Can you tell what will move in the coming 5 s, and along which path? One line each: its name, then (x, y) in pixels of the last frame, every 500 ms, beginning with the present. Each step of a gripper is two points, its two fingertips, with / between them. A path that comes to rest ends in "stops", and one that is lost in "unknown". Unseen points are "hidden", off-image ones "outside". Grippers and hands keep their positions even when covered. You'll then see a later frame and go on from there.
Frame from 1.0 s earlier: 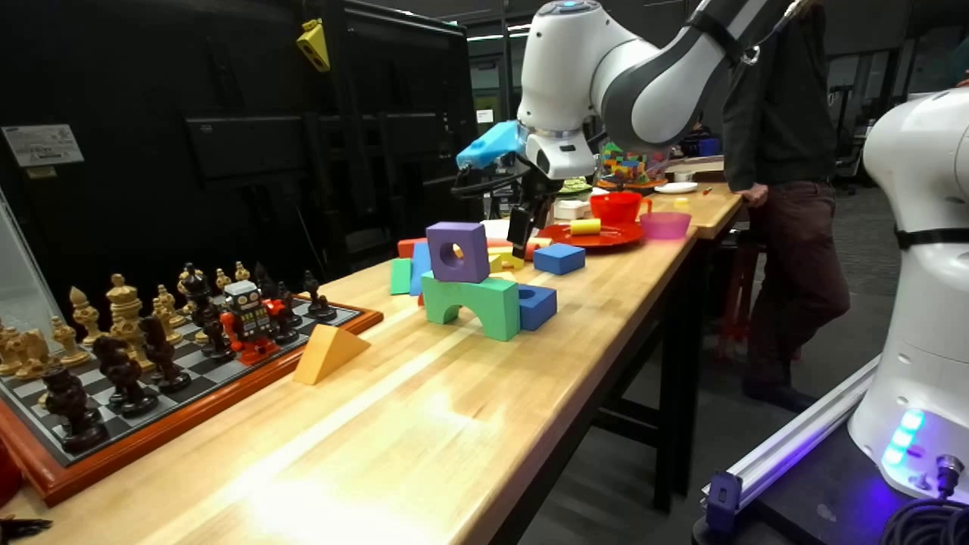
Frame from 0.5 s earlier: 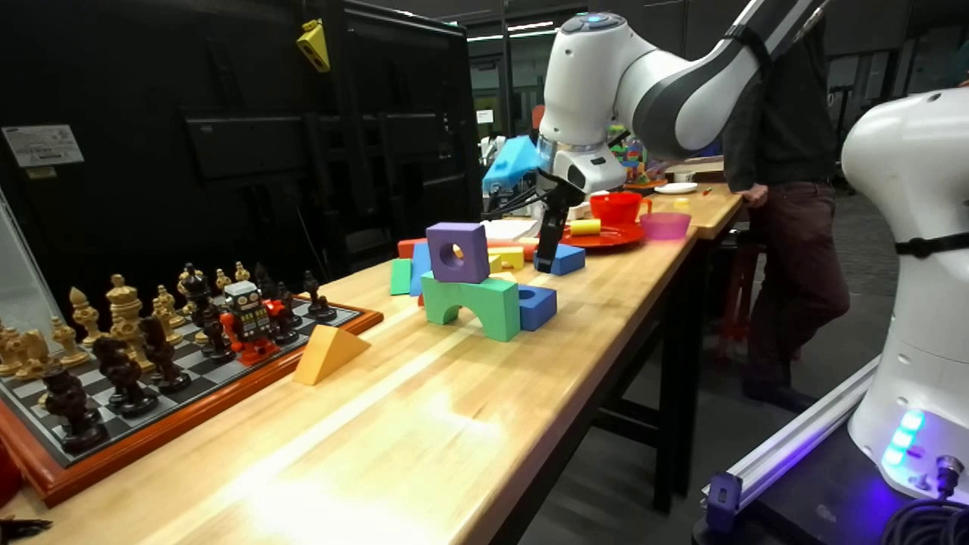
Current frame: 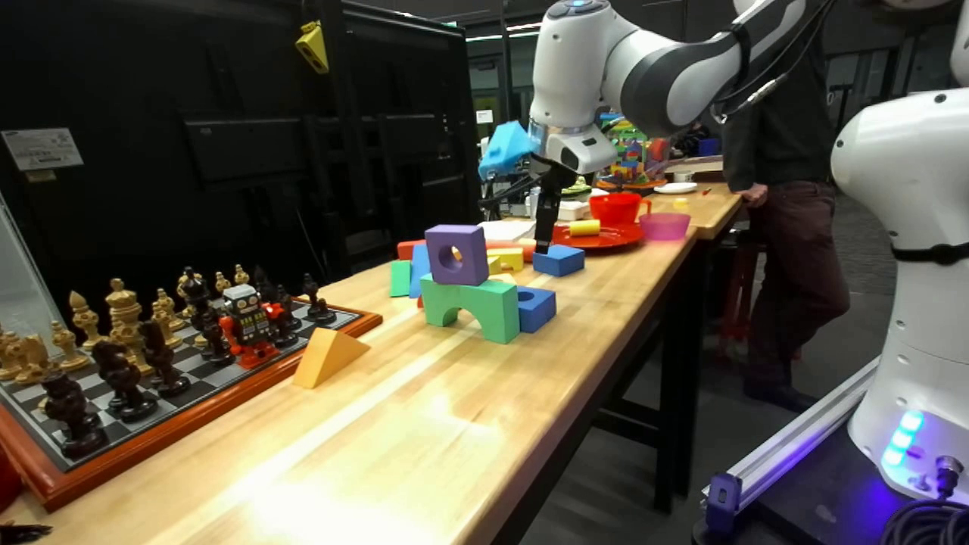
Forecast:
gripper: (540, 251)/(545, 221) (526, 225)/(535, 198) (522, 206)/(536, 184) (520, 214)/(532, 192) (520, 209)/(534, 190) (521, 223)/(531, 201) stops

